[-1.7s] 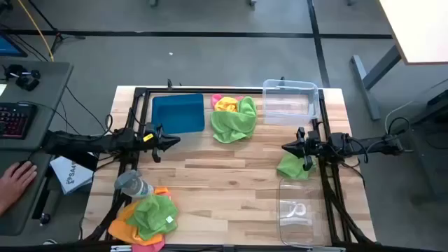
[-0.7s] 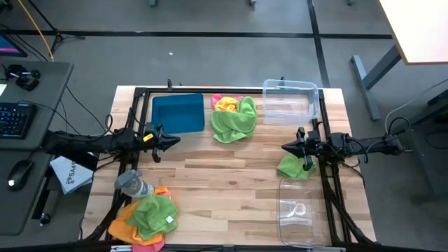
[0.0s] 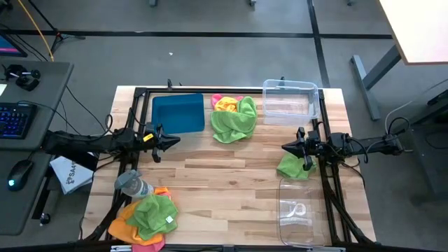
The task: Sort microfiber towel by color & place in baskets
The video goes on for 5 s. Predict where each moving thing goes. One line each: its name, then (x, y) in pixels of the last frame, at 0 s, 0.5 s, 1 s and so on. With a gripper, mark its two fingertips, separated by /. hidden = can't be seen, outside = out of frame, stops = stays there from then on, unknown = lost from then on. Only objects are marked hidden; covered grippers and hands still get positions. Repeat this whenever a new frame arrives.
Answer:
small green towel: (296, 162) (296, 162) (296, 162) (296, 162) (296, 162) (296, 162) (296, 162) (296, 163) (285, 149) (258, 111) (286, 97)
robot's right gripper: (282, 147)/(282, 147) (282, 147)/(282, 147) (282, 147)/(282, 147) (282, 147)/(282, 147) (297, 120)/(297, 120) (281, 121)/(281, 121) (292, 160)/(303, 154) (288, 160)/(301, 157) (286, 161)/(288, 160) (264, 108)/(264, 108) (291, 92)/(292, 92)

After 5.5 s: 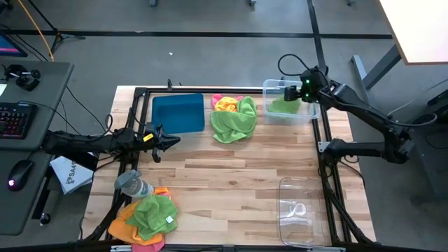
large green towel: (234, 122) (234, 122) (234, 122) (234, 122) (236, 100) (276, 84) (274, 87) (260, 95) (246, 102) (266, 98) (284, 97)
orange towel: (230, 111) (230, 111) (230, 111) (230, 111) (231, 112) (240, 107) (243, 109) (245, 113) (246, 117) stops
robot's right gripper: (289, 91)/(300, 90) (244, 105)/(252, 104) (232, 124)/(241, 115) (234, 127)/(240, 119) (239, 98)/(239, 98) (304, 60)/(304, 60) (268, 68)/(268, 68) (272, 58)/(272, 58) (256, 70)/(256, 70) (285, 63)/(285, 63) (295, 84)/(295, 84)

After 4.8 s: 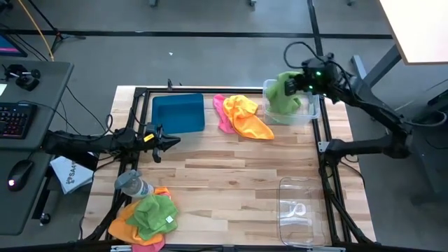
large green towel: (282, 94) (287, 103) stops
green towel with white tag: (153, 216) (153, 216) (153, 216) (153, 216) (153, 216) (153, 216) (153, 216) (153, 216) (152, 216) (152, 216) (180, 199)
robot's left gripper: (180, 140)/(180, 140) (180, 140)/(180, 140) (180, 140)/(180, 140) (180, 140)/(180, 140) (179, 137)/(179, 137) (168, 122)/(167, 123) (197, 161)/(193, 169) (175, 197)/(171, 206) (161, 204)/(155, 213) (158, 202)/(152, 211) (171, 199)/(171, 199)
robot's right gripper: (291, 77)/(291, 77) (299, 89)/(299, 89) (286, 103)/(289, 102) (281, 90)/(293, 87) (259, 106)/(263, 100) (254, 104)/(258, 96) (255, 104)/(261, 97) (263, 124)/(267, 114) stops

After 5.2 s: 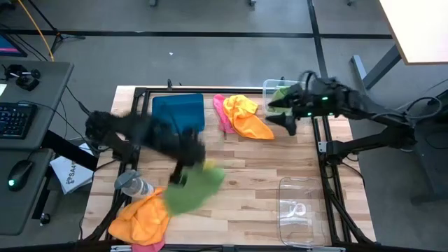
green towel with white tag: (194, 190) (258, 87) (278, 78) (283, 87) (284, 98) stops
robot's left gripper: (201, 161)/(201, 161) (253, 77)/(253, 77) (275, 49)/(275, 49) (283, 62)/(283, 62) (293, 90)/(293, 90) (286, 91)/(287, 94) (281, 86)/(284, 93) (276, 86)/(280, 94) (277, 82)/(281, 90) (278, 84)/(281, 93) (260, 83)/(262, 90)
robot's right gripper: (266, 118)/(269, 106) (292, 85)/(294, 72) (297, 69)/(303, 60) (297, 66)/(305, 58) (291, 66)/(301, 59) (290, 70)/(302, 71) (294, 76)/(307, 78) (277, 90)/(288, 89) (280, 96)/(292, 94) (278, 97)/(290, 93) (285, 94)/(298, 90)

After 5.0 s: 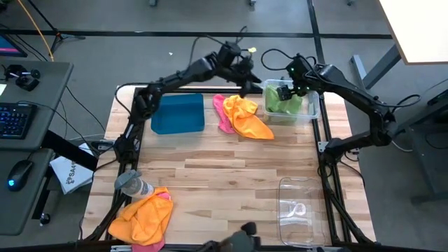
robot's left gripper: (260, 83)/(262, 90) (247, 80)/(246, 86) (240, 37)/(240, 47) (214, 19)/(216, 35) (210, 23)/(213, 39) (225, 57)/(227, 67) (214, 73)/(216, 80) (221, 98)/(219, 102) (200, 95)/(205, 106) (185, 97)/(189, 108) (180, 95)/(184, 106)
robot's right gripper: (285, 94)/(298, 90) (277, 104)/(289, 104) (274, 110)/(286, 111) (276, 106)/(288, 106) (281, 86)/(293, 85) (286, 88)/(296, 85) (270, 109)/(277, 103) (246, 142)/(251, 132) (233, 135)/(242, 125) (227, 124)/(239, 120) (229, 118)/(241, 116)

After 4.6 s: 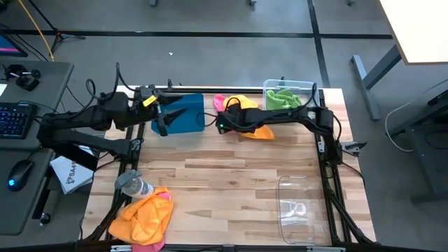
orange towel: (246, 118) (245, 114) (243, 110) (256, 124) (290, 166) (316, 187) (314, 191) (305, 195) (301, 203) (297, 210) (297, 209)
robot's left gripper: (183, 97)/(187, 107) (180, 95)/(184, 106) (176, 89)/(181, 99) (171, 68)/(178, 78) (178, 61)/(183, 70) (176, 59)/(182, 68) (174, 56)/(181, 65) stops
robot's right gripper: (228, 123)/(240, 119) (229, 118)/(240, 117) (238, 106)/(238, 106) (263, 130)/(263, 130) (309, 166)/(309, 166) (333, 181)/(333, 181) (338, 183)/(338, 183) (310, 203)/(310, 203) (301, 213)/(301, 213) (297, 211)/(298, 209) (309, 219)/(313, 209)

